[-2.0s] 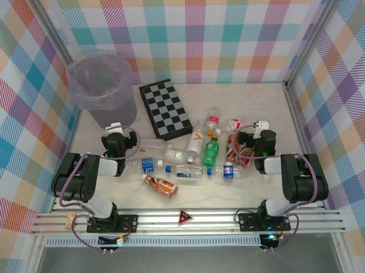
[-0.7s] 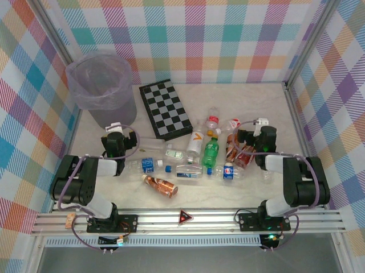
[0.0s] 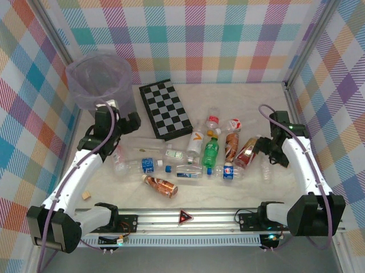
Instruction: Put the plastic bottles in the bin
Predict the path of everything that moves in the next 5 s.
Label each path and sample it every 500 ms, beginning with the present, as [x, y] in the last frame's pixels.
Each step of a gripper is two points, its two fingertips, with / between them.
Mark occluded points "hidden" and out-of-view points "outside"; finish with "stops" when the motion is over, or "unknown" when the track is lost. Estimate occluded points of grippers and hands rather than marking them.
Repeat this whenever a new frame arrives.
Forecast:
clear bottle with white cap: [266, 168] [266, 168] [265, 168] [240, 149] [215, 130] [195, 114] [196, 112] [172, 92] [108, 67] [93, 71] [104, 83]
robot's left gripper: [115, 123]/[135, 117] [129, 133]/[146, 124] [130, 133]/[146, 124] [142, 127]/[155, 117] [177, 116]/[187, 109] [193, 115]/[200, 107] [199, 112]/[203, 106] [179, 96]/[184, 89] [102, 58]/[108, 50] [88, 68]/[95, 61] [106, 93]/[115, 91]
robot's right gripper: [259, 152]/[278, 161] [258, 168]/[273, 176] [256, 171]/[266, 177] [248, 144]/[256, 148] [202, 134]/[206, 134] [192, 132]/[195, 131] [191, 129]/[196, 129] [210, 114]/[221, 117] [221, 125]/[236, 132] [226, 129]/[244, 137] [233, 132]/[252, 140]

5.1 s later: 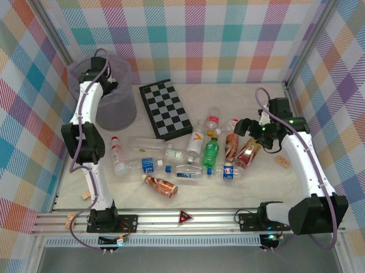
bottle with red and gold label: [248, 152] [248, 152] [248, 152] [248, 152] [248, 152] [249, 152] [251, 144] [201, 110] [182, 112] [177, 104] [148, 77]
robot's left gripper: [108, 96]/[118, 94] [105, 102]/[124, 98] [97, 87]/[118, 82] [89, 80]/[111, 75] [83, 86]/[107, 78] [127, 120]/[145, 112] [140, 112]/[155, 102] [155, 108]/[166, 98] [178, 112]/[187, 102] [181, 109]/[187, 103] [134, 64]/[140, 57]
robot's right gripper: [237, 132]/[255, 141] [245, 135]/[263, 145] [244, 140]/[262, 151] [243, 149]/[260, 160] [243, 156]/[258, 166] [238, 156]/[251, 165] [242, 150]/[254, 158] [200, 127]/[208, 129] [182, 130]/[188, 130] [182, 129]/[190, 129] [209, 121]/[221, 122]

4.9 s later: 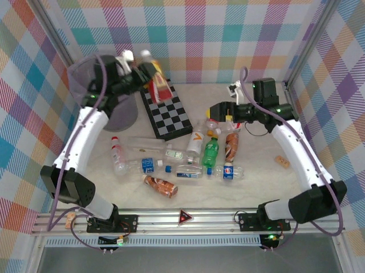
bottle with red and gold label: [156, 79] [113, 70] [98, 75] [101, 84] hidden hidden hidden hidden hidden hidden hidden
Pepsi bottle with blue cap: [226, 172] [226, 172] [226, 172] [226, 172] [226, 172] [226, 172] [226, 172] [225, 172] [226, 171] [225, 160] [214, 134]
robot's left gripper: [152, 76]/[157, 70] [97, 59]/[103, 51] [92, 76]/[100, 70] [102, 94]/[115, 88] [100, 95]/[116, 87] [91, 85]/[111, 78] [79, 74]/[102, 68] [118, 85]/[143, 87] [146, 114]/[167, 115] [164, 114]/[183, 116] [190, 128]/[205, 137]
robot's right gripper: [206, 115]/[218, 115] [216, 133]/[231, 136] [221, 137]/[236, 141] [226, 136]/[242, 141] [241, 143]/[258, 156] [245, 161]/[255, 180] [238, 169]/[244, 188] [235, 165]/[238, 183] [235, 166]/[237, 179] [239, 154]/[242, 167] [214, 120]/[221, 129]

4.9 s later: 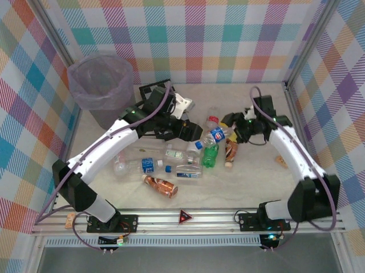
Pepsi bottle with blue cap: [215, 135] [211, 130] [206, 125] [203, 121] [181, 87] [129, 59] [100, 60] [102, 72] hidden hidden hidden
robot's left gripper: [186, 126]/[201, 134] [195, 134]/[208, 142] [198, 134]/[205, 139] [197, 131]/[204, 136] [190, 112]/[198, 116] [123, 64]/[133, 62] [94, 71]/[103, 68] [98, 87]/[112, 83] [97, 87]/[113, 82] [93, 81]/[111, 76] [86, 71]/[107, 65]
robot's right gripper: [220, 125]/[227, 135] [206, 113]/[211, 121] [205, 112]/[210, 120] [208, 104]/[217, 115] [232, 98]/[243, 112] [232, 118]/[244, 131] [233, 124]/[247, 135] [234, 126]/[248, 137] [235, 128]/[249, 139] [227, 151]/[243, 160] [223, 155]/[239, 161]

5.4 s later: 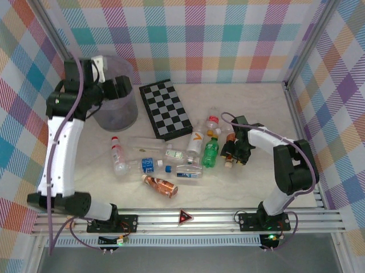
brown coffee bottle: [231, 148] [234, 148] [236, 146] [212, 125] [205, 121] [199, 117] [197, 115] [196, 114] [196, 111] [169, 85] [140, 71]
robot's left gripper: [107, 88]/[127, 84] [140, 120]/[154, 112] [153, 107]/[163, 97] [175, 114]/[184, 103] [186, 114]/[194, 102] [186, 112]/[194, 99] [196, 118]/[204, 108] [196, 116]/[201, 110] [196, 115]/[201, 109] [179, 90]/[184, 85] [108, 61]/[113, 54]
robot's right gripper: [224, 157]/[236, 162] [226, 158]/[235, 162] [229, 156]/[236, 159] [206, 139]/[211, 140] [194, 134]/[197, 135] [192, 131]/[196, 133] [191, 129]/[194, 131] [190, 128]/[194, 130] [195, 129]/[203, 132] [214, 126]/[225, 129] [216, 130]/[228, 134]

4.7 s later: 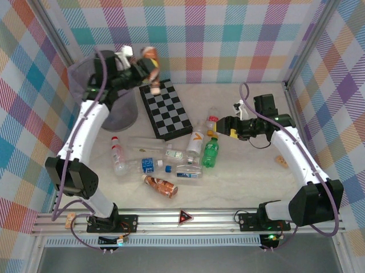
brown coffee bottle: [152, 69] [133, 73] [114, 77] [107, 82] [109, 87] [110, 89] stops
clear bottle with red and white label: [233, 126] [233, 126] [233, 126] [233, 126] [233, 126] [233, 126] [233, 126] [233, 126] [233, 126] [237, 126] [246, 119]
robot's left gripper: [151, 72]/[156, 65] [95, 62]/[101, 55] [102, 83]/[110, 77] [107, 92]/[119, 84] [106, 93]/[122, 83] [99, 89]/[117, 80] [90, 82]/[112, 76] [124, 120]/[147, 119] [141, 129]/[162, 126] [143, 128]/[164, 126] [161, 126]/[178, 122]
robot's right gripper: [215, 129]/[226, 133] [216, 132]/[229, 136] [217, 134]/[230, 138] [217, 134]/[230, 138] [218, 134]/[232, 138] [230, 130]/[247, 141] [239, 124]/[250, 142] [243, 116]/[251, 132] [242, 116]/[248, 130] [250, 119]/[254, 128] [255, 106]/[261, 113]

